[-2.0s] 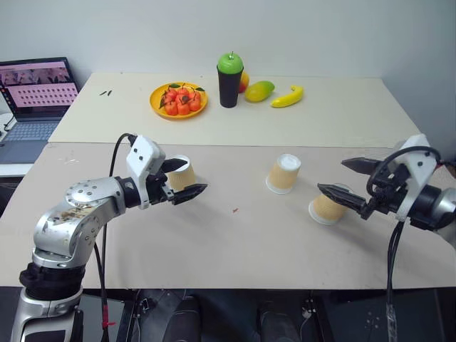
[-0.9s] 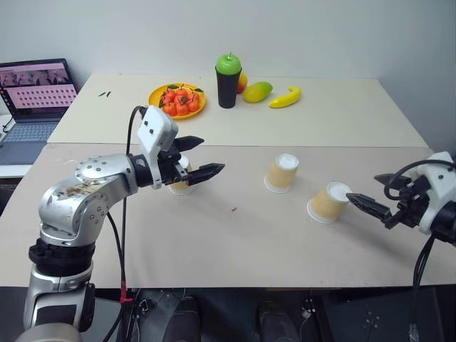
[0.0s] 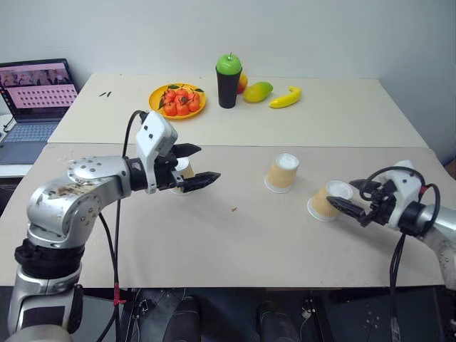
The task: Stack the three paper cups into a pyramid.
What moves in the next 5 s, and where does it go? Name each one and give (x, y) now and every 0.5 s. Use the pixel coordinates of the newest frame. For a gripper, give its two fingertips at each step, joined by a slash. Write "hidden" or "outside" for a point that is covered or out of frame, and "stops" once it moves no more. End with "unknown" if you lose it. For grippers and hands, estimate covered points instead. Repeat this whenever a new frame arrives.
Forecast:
tan paper cup: (330, 201) (327, 193) (295, 176) (252, 201) (246, 192) (246, 194) (239, 194) stops
tan paper cup: (283, 173) (283, 173) (283, 173) (283, 173) hidden (283, 173) (275, 171) (275, 171) (279, 169) (291, 182) (274, 190)
left gripper: (221, 175)/(202, 148) (213, 188)/(195, 161) (208, 190)/(192, 161) (212, 190)/(195, 162) (214, 190)/(195, 161) (219, 190)/(202, 162) (222, 190)/(207, 161) (218, 190)/(201, 162) (218, 189)/(199, 160) (224, 188)/(207, 160) (227, 186)/(209, 157)
right gripper: (326, 197)/(348, 182) (320, 189)/(343, 174) (288, 174)/(308, 152) (243, 200)/(256, 179) (237, 198)/(252, 170) (291, 128)/(309, 100) (304, 176)/(319, 156) (269, 165)/(282, 145) (269, 163)/(279, 148) (281, 179)/(288, 158) (263, 188)/(270, 167)

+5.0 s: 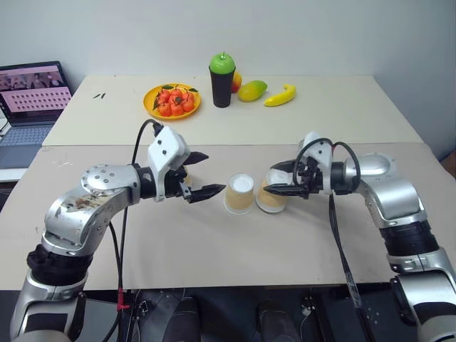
tan paper cup: (177, 175) (177, 175) (178, 174) (180, 172) (182, 170) (183, 170) (183, 170) (229, 123) (254, 155) (261, 171) (263, 172)
left gripper: (227, 186)/(209, 157) (225, 183)/(208, 154) (221, 180)/(203, 152) (207, 175)/(184, 154) (192, 170)/(166, 157) (192, 165)/(166, 155) (195, 159)/(172, 151) (246, 115)/(221, 95) (274, 153)/(259, 126) (280, 171)/(267, 145) (283, 176)/(272, 145)
right gripper: (263, 188)/(270, 167) (263, 188)/(271, 165) (275, 170)/(285, 144) (284, 157)/(293, 128) (292, 144)/(302, 113) (302, 137)/(313, 103) (307, 131)/(319, 97) (307, 152)/(318, 118) (305, 190)/(317, 159) (305, 199)/(318, 169) (307, 197)/(321, 167)

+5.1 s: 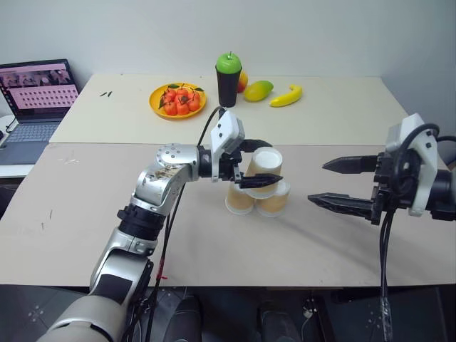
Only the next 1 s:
left gripper: (284, 177)/(273, 145) (259, 157)/(243, 130) (227, 133)/(204, 111)
right gripper: (307, 197)/(322, 167) (313, 198)/(327, 169) (321, 199)/(333, 172)

